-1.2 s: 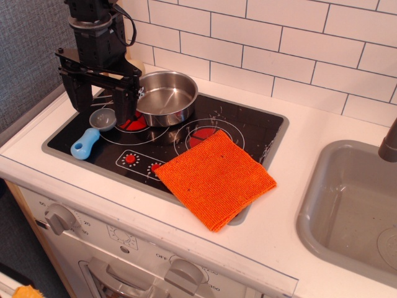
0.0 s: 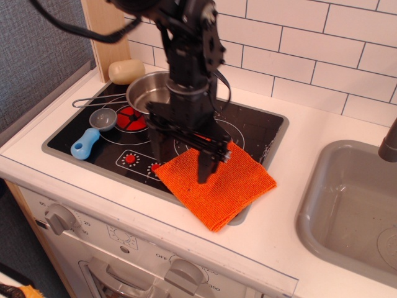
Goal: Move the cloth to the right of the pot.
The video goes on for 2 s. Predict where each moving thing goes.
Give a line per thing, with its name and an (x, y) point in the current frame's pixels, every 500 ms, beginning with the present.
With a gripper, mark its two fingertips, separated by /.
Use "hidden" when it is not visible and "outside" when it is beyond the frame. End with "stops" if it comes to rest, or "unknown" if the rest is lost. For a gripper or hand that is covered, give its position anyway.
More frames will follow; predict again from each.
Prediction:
orange cloth: (215, 179) (228, 161) (241, 142) (247, 128) (252, 128)
black robot gripper: (161, 161)/(202, 183) (184, 148)/(223, 165) (207, 135)/(245, 147) (212, 122)/(251, 132) (227, 92)/(269, 102)

